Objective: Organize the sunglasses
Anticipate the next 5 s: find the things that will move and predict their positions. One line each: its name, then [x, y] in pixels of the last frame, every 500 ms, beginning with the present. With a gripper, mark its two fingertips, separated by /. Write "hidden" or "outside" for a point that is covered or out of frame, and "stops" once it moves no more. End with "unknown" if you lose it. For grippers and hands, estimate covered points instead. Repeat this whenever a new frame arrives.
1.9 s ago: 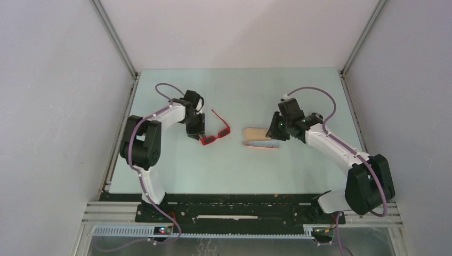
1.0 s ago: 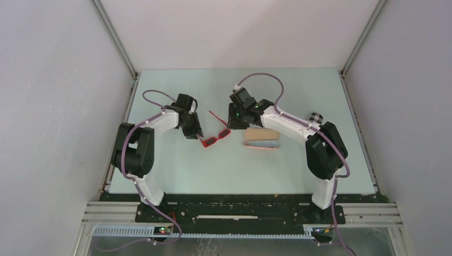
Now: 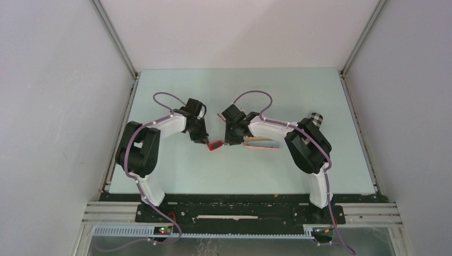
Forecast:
robot's left gripper: [206, 143]/[208, 142] [204, 145]/[208, 144] [196, 139]/[201, 137] [196, 141]/[201, 139] [201, 138]/[204, 136] [216, 137]/[218, 135] [213, 136]/[217, 135] [201, 137]/[205, 135] [192, 134]/[197, 132] stops
robot's right gripper: [226, 144]/[230, 144] [228, 145]/[233, 146] [226, 137]/[232, 140] [223, 139]/[229, 143] [223, 141]/[226, 143] [222, 141]/[224, 142] [223, 143]/[225, 143] [219, 142]/[234, 144] [215, 135]/[231, 140] [214, 143]/[230, 146] [218, 145]/[228, 146]

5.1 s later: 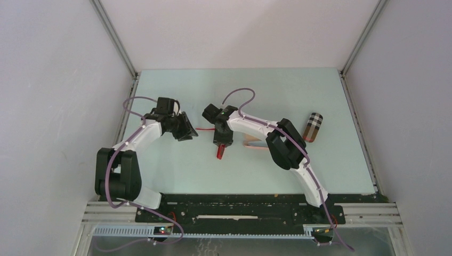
robot's left gripper: [192, 137]/[197, 135] [193, 129]/[198, 127] [194, 131]/[198, 129] [201, 142]/[205, 139] [214, 150]/[219, 148] [205, 147]/[210, 144] [194, 145]/[199, 141] stops
robot's right gripper: [220, 145]/[226, 146] [221, 146]/[228, 146] [220, 147]/[228, 147] [223, 144]/[228, 144] [222, 144]/[229, 145] [217, 144]/[231, 144] [213, 136]/[227, 136] [216, 144]/[228, 143] stops

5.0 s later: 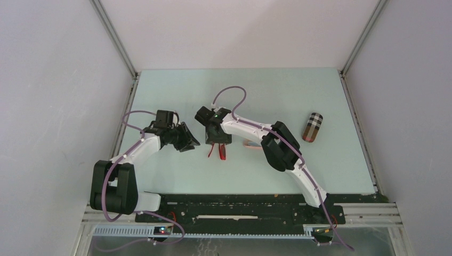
red sunglasses: [220, 145] [220, 146] [223, 148] [242, 143] [263, 138] [276, 135] [277, 138] [277, 138] [277, 138] [278, 137] [280, 136]
robot's left gripper: [194, 147]/[199, 144] [194, 148]/[199, 144] [195, 148]/[199, 145] [207, 151]/[212, 148] [233, 148]/[239, 146] [244, 143]/[250, 138] [244, 148]/[249, 143] [241, 142]/[248, 139] [241, 142]/[247, 140] [240, 160]/[247, 157] [246, 152]/[253, 150]
robot's right gripper: [214, 144]/[226, 143] [217, 146]/[223, 146] [223, 147]/[228, 147] [240, 136]/[245, 136] [264, 134]/[269, 134] [274, 135]/[279, 136] [275, 137]/[280, 137] [274, 137]/[279, 138] [274, 137]/[279, 138] [275, 136]/[280, 137] [278, 135]/[282, 136]

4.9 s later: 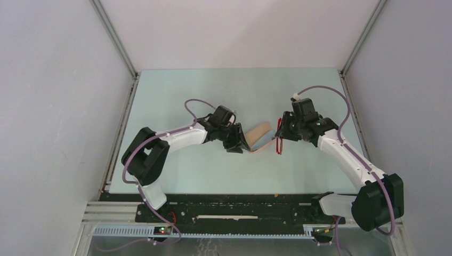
red sunglasses: [280, 136] [287, 135] [290, 136] [274, 135] [267, 136] [264, 136] [261, 136] stops
robot's left gripper: [244, 152]/[250, 149] [264, 158]/[270, 158] [259, 154]/[265, 153] [245, 144]/[250, 142] [243, 142]/[248, 140] [244, 143]/[249, 141] [243, 144]/[248, 141] stops
robot's right gripper: [277, 135]/[282, 136] [285, 133]/[290, 135] [288, 135]/[293, 137] [272, 135]/[277, 135] [264, 135]/[269, 135] [260, 136]/[265, 137] [257, 135]/[263, 137] [256, 133]/[266, 137] [258, 134]/[264, 136] [259, 133]/[264, 135] [260, 130]/[264, 132]

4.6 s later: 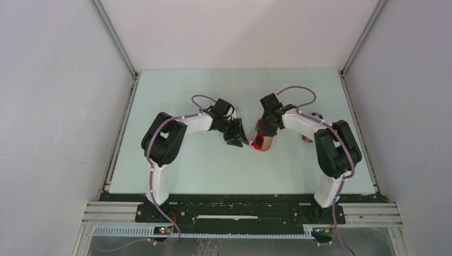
robot's left gripper: [243, 146]/[249, 144] [244, 147]/[249, 145] [244, 148]/[249, 145] [242, 148]/[248, 146] [245, 132]/[250, 130] [248, 132]/[252, 130] [249, 132]/[252, 130] [250, 133]/[252, 132] [251, 133]/[253, 132] [251, 134]/[255, 132] [252, 134]/[256, 132]
robot's right gripper: [259, 133]/[264, 134] [259, 130]/[264, 132] [259, 129]/[265, 132] [265, 126]/[271, 129] [272, 131]/[276, 134] [270, 129]/[274, 133] [271, 129]/[276, 134] [271, 132]/[273, 134] [271, 133]/[272, 134] [271, 135]/[272, 135] [272, 137]/[272, 138]

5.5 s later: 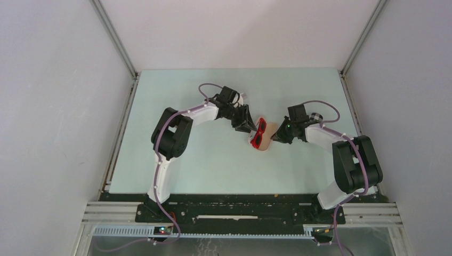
robot's right gripper: [272, 138]/[272, 138] [272, 137]/[272, 137] [270, 135]/[270, 135] [268, 133]/[268, 134] [263, 131]/[265, 132] [248, 128]/[253, 130] [256, 124]/[268, 130] [255, 126]/[266, 134] [255, 130]/[266, 137] [255, 131]/[264, 137] [260, 131]/[271, 135]

